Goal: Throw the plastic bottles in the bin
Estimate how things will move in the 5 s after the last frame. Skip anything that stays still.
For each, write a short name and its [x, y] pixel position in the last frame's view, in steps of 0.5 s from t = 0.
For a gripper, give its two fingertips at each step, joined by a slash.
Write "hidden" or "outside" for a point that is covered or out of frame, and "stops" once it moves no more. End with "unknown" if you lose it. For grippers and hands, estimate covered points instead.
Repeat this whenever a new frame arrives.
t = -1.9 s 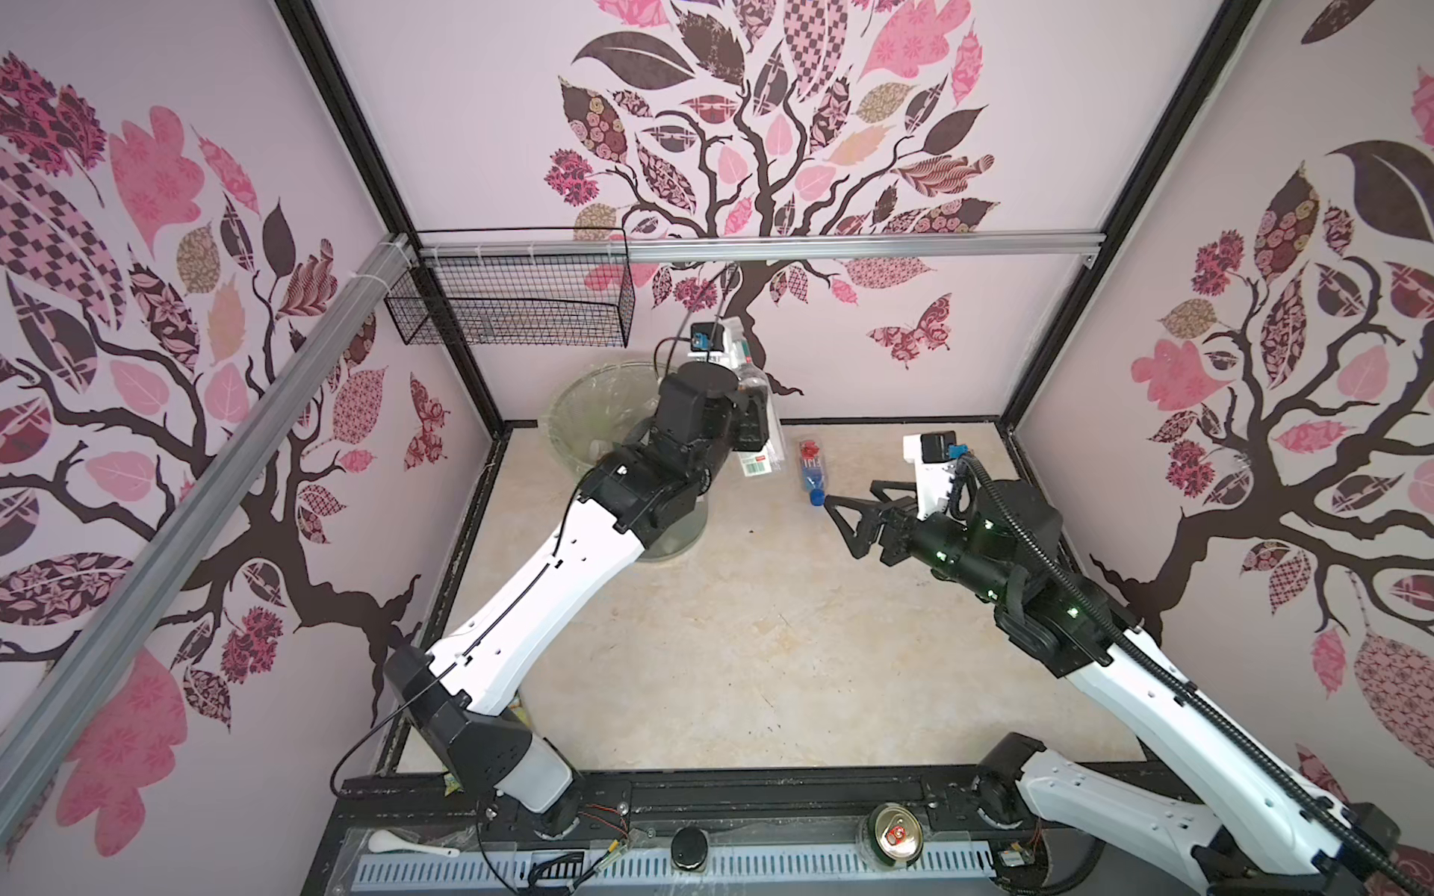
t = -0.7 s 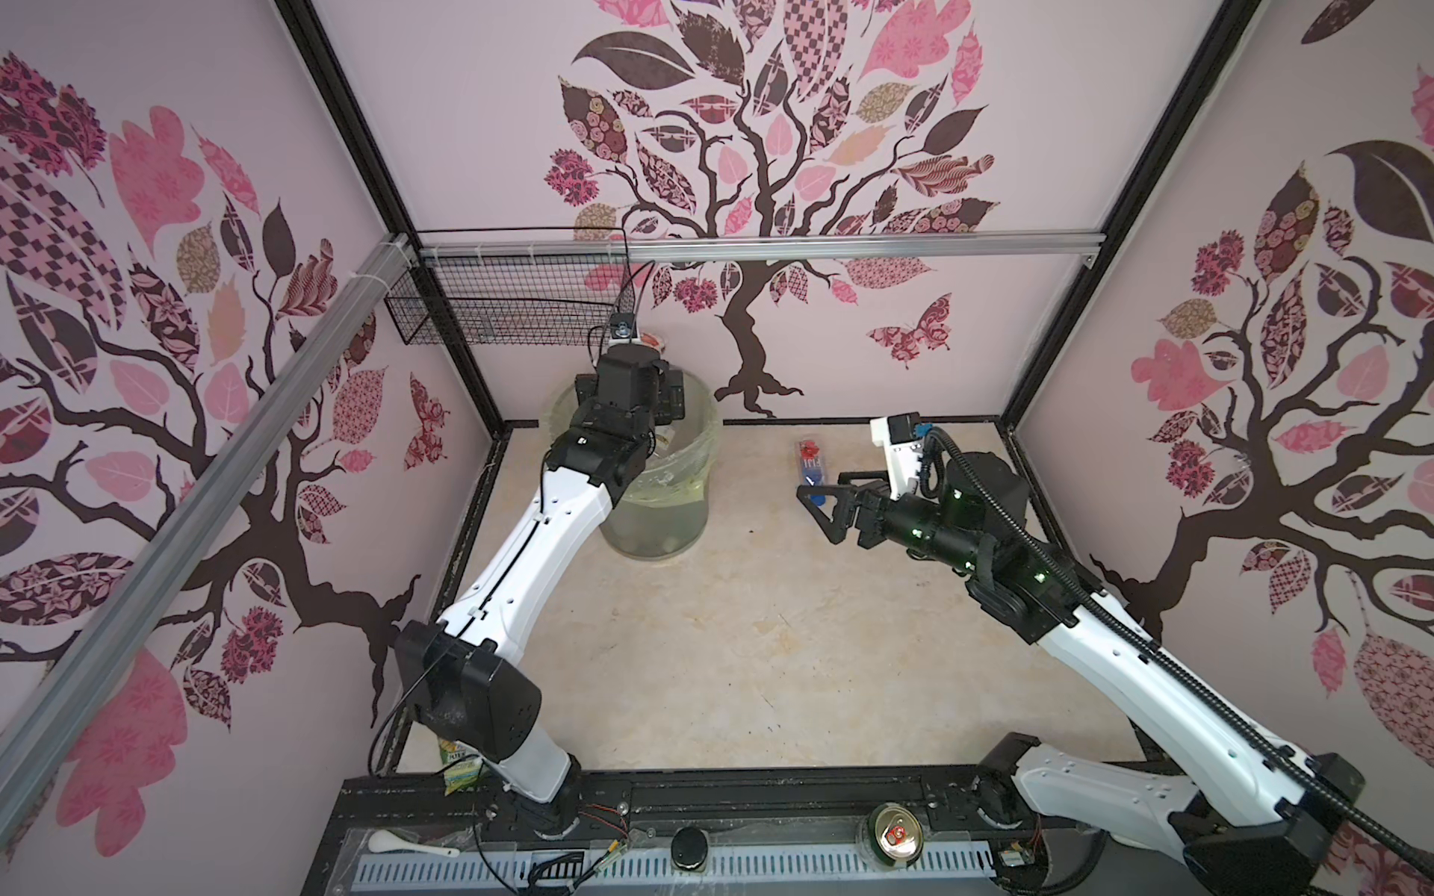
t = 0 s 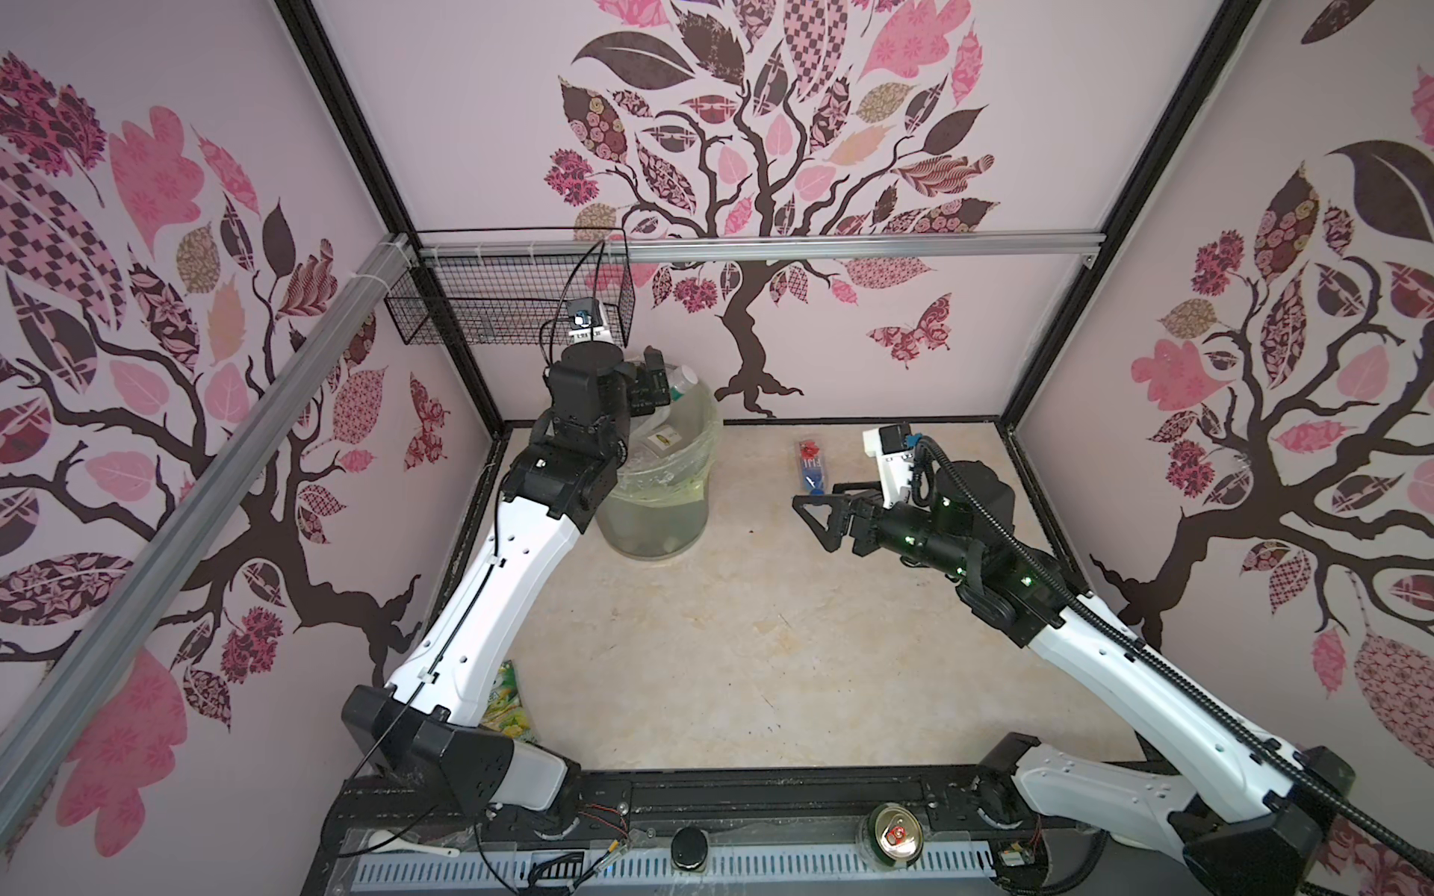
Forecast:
red-labelled bottle with blue cap: [811, 470] [811, 470] [811, 470] [811, 470] [811, 470] [811, 470] [811, 470] [811, 470] [811, 470] [817, 485] [831, 511]
robot's left gripper: [579, 360]/[648, 350] [598, 365]/[666, 359] [661, 355]/[716, 348] [670, 367]/[722, 359] [670, 390]/[723, 383] [673, 366]/[729, 360] [731, 431]/[788, 432] [745, 491]/[798, 491] stops
robot's right gripper: [793, 502]/[831, 491] [792, 510]/[831, 499] [799, 516]/[842, 504] [798, 521]/[841, 509] [796, 521]/[837, 510] [809, 509]/[853, 505] [830, 483]/[878, 491] [809, 465]/[855, 472] [790, 459]/[829, 463] [797, 471]/[821, 470] [817, 516]/[841, 518]

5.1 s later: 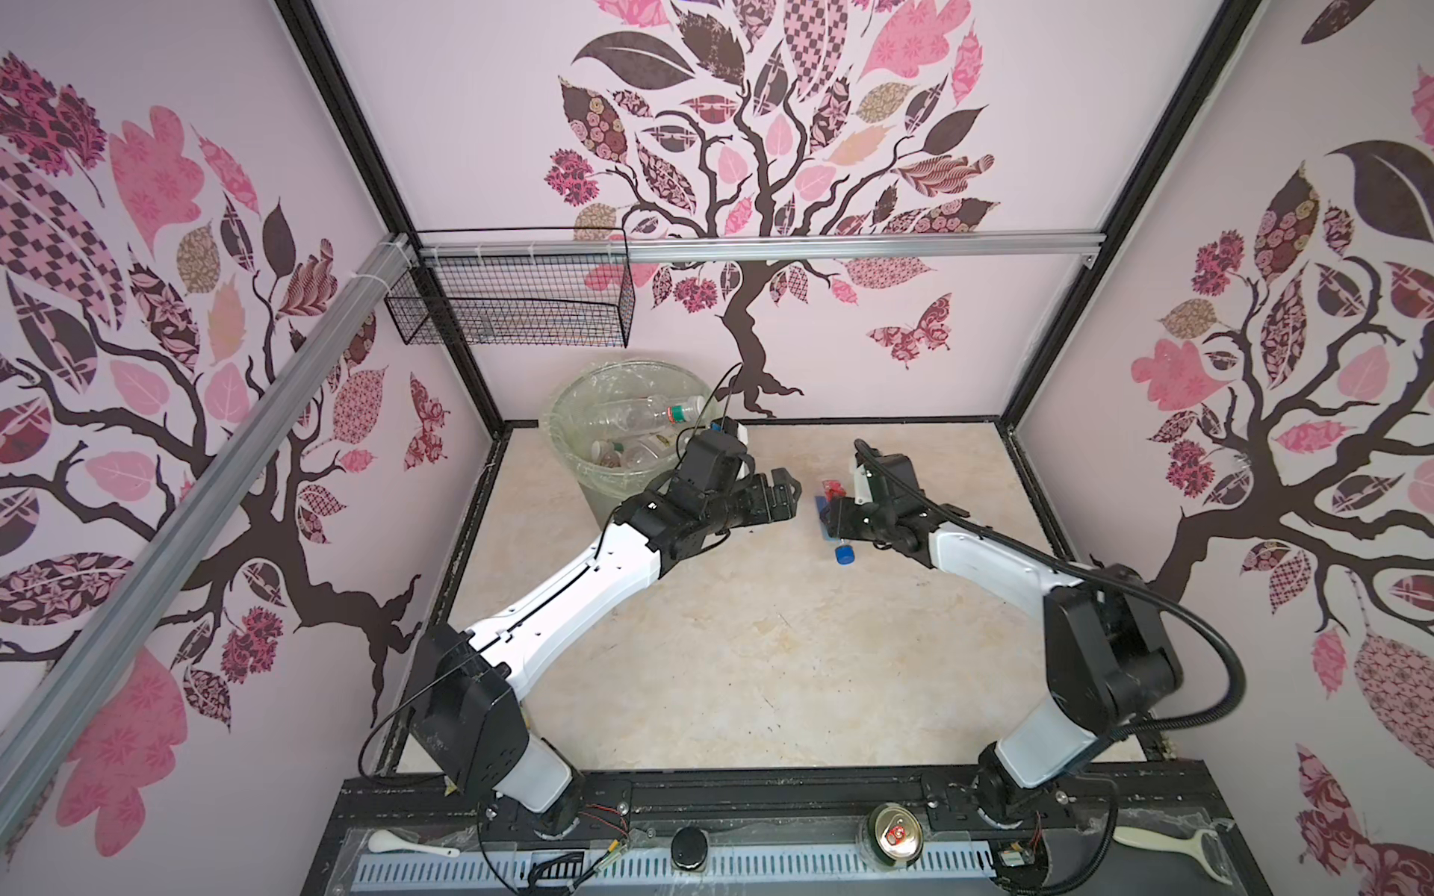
red-labelled bottle with blue cap: [836, 520] [840, 504] [831, 520] [827, 524] [822, 522] [775, 457] hidden hidden hidden hidden hidden
robot's left gripper: [746, 497]/[798, 489] [768, 487]/[819, 474] [786, 493]/[833, 479] [802, 487]/[834, 477] [800, 484]/[826, 477] [753, 420]/[782, 414] [630, 268]/[678, 266] [590, 307]/[642, 309] [602, 343]/[674, 353] [654, 352]/[726, 362] [646, 440]/[708, 451]
robot's right gripper: [822, 514]/[847, 517] [826, 499]/[848, 500] [816, 515]/[837, 515] [812, 519]/[832, 518] [811, 521]/[841, 519] [819, 524]/[859, 518] [806, 465]/[845, 454] [793, 479]/[831, 471] [791, 492]/[830, 484] [797, 494]/[838, 485] [859, 501]/[911, 508]

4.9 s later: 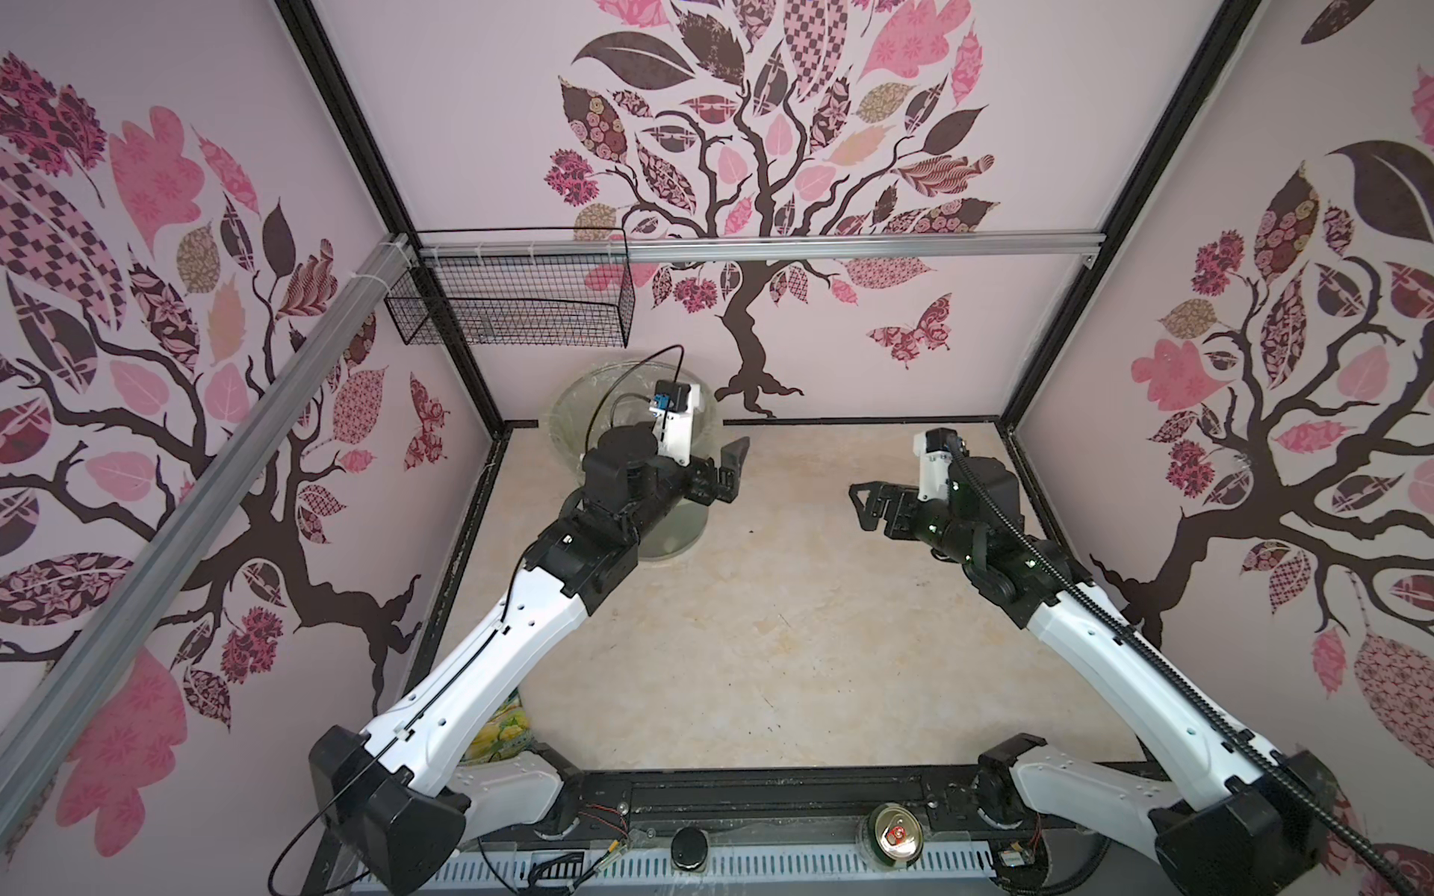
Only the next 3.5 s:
robot's left gripper: [685, 420]/[747, 439] [506, 508]/[565, 480] [472, 591]/[521, 553] [511, 551]/[562, 529] [541, 536]/[595, 526] [545, 547]/[599, 538] stops
robot's right gripper: [848, 490]/[897, 494] [870, 508]/[924, 519] [903, 527]/[960, 539] [944, 538]/[1003, 555] [943, 534]/[1002, 549] [922, 534]/[980, 542] stops

